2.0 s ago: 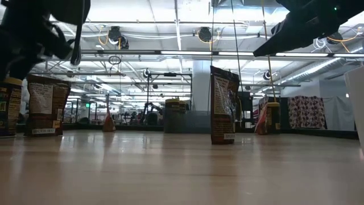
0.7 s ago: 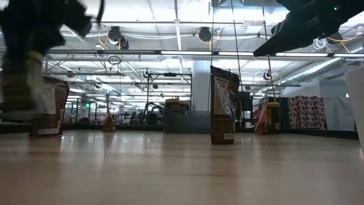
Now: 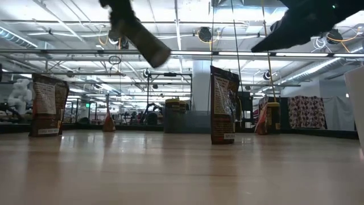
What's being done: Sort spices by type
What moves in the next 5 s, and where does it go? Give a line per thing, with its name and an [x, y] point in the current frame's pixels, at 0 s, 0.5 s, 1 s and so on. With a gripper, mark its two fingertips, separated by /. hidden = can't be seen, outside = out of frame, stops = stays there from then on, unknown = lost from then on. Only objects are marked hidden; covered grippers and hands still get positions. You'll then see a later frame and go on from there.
spice tin with yellow lid: [143, 42] [173, 52] [197, 65] [193, 90] [189, 108] [189, 116] [190, 120] [192, 125] stops
robot's left gripper: [136, 41]/[134, 29] [177, 56]/[178, 52] [191, 58]/[194, 57] [184, 87]/[185, 88] [186, 95]/[186, 97] [188, 98]/[187, 102] [188, 97]/[188, 102] [192, 96]/[192, 100] [201, 91]/[202, 94] [201, 108]/[203, 113] [196, 114]/[198, 116]
robot's right gripper: [253, 49]/[253, 49] [240, 51]/[240, 51] [233, 60]/[233, 61] [234, 67]/[234, 67] [234, 68]/[234, 68] [235, 70]/[235, 70] [236, 71]/[236, 71] [237, 73]/[237, 73] [238, 75]/[238, 75] [241, 79]/[241, 79] [241, 79]/[241, 79]

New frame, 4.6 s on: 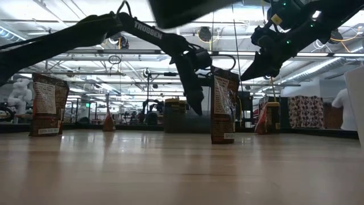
robot's left gripper: [200, 110]/[201, 115] [195, 116]/[197, 117] [192, 118]/[194, 120] [189, 120]/[190, 121] [188, 120]/[189, 121] [189, 120]/[189, 121] [189, 120]/[189, 121] [190, 111]/[190, 112] [192, 95]/[193, 95] [189, 106]/[190, 107] [187, 118]/[189, 120]

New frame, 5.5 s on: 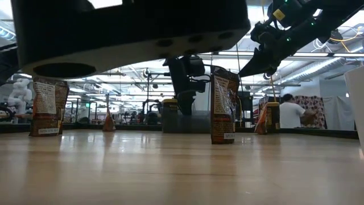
robot's left gripper: [187, 121]/[189, 123] [185, 122]/[187, 123] [187, 122]/[188, 123] [189, 118]/[190, 119] [189, 118]/[190, 118] [189, 116]/[189, 116] [192, 111]/[192, 111] [187, 111]/[187, 113] [184, 113]/[184, 116] [183, 119]/[183, 122] [183, 120]/[184, 122]

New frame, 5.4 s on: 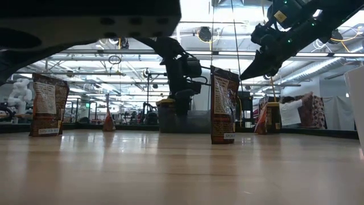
spice tin with yellow lid: [190, 125] [190, 125] [190, 124] [191, 123] [192, 124] [192, 125] [192, 125] [192, 124] [191, 96] [189, 48] [188, 1]
robot's left gripper: [180, 120]/[184, 121] [179, 118]/[184, 119] [183, 115]/[187, 115] [183, 111]/[187, 111] [188, 109]/[195, 108] [189, 118]/[197, 118] [189, 126]/[197, 126] [190, 126]/[196, 126] [194, 105]/[199, 105] [190, 57]/[191, 49] [184, 8]/outside
robot's right gripper: [241, 78]/[241, 78] [241, 78]/[241, 78] [241, 78]/[241, 78] [241, 78]/[241, 78] [241, 78]/[241, 78] [241, 79]/[241, 79] [242, 79]/[242, 79] [242, 79]/[242, 79] [241, 78]/[241, 78] [233, 60]/[233, 60] outside/[223, 7]

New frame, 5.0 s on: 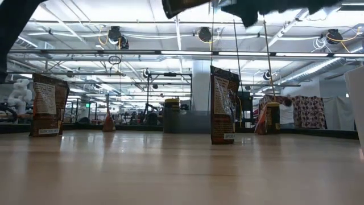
spice tin with yellow lid: [188, 1] [195, 5] [200, 3] [201, 5] [202, 7] [202, 21] [202, 50] [201, 80] [195, 99] [190, 115] [189, 115]
robot's left gripper: [184, 8]/outside [189, 13]/outside [197, 10]/outside [197, 10]/outside [196, 17]/outside [178, 18]/[172, 1] [146, 12]/outside [157, 27]/[149, 13] [158, 28]/[153, 18] [157, 31]/[152, 21] [157, 31]/[152, 21]
robot's right gripper: outside/[223, 7] outside outside outside outside [218, 4]/[214, 10] [214, 38]/[215, 41] [202, 74]/[204, 75] [189, 97]/[194, 98] [188, 105]/[192, 107] [188, 93]/[193, 95]

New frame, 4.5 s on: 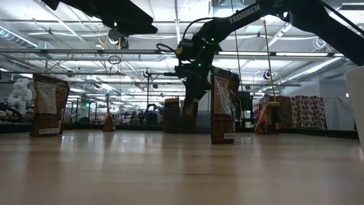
spice tin with yellow lid: [272, 118] [272, 118] [272, 118] [272, 118] [272, 118] [272, 118] [272, 118] [272, 118] [272, 118] [272, 116] [265, 97]
robot's left gripper: [157, 31]/[152, 22] [157, 31]/[152, 21] [158, 30]/[153, 21] [158, 29]/[154, 20] [170, 47]/[175, 43] stops
robot's right gripper: [187, 105]/[192, 107] [189, 90]/[193, 92] [229, 67]/[234, 72] [266, 84]/[270, 84] [277, 94]/[275, 93] [273, 101]/[270, 99] [274, 108]/[270, 105] [274, 110]/[270, 106] [275, 110]/[273, 107] [275, 109]/[273, 107] [268, 93]/[269, 90]

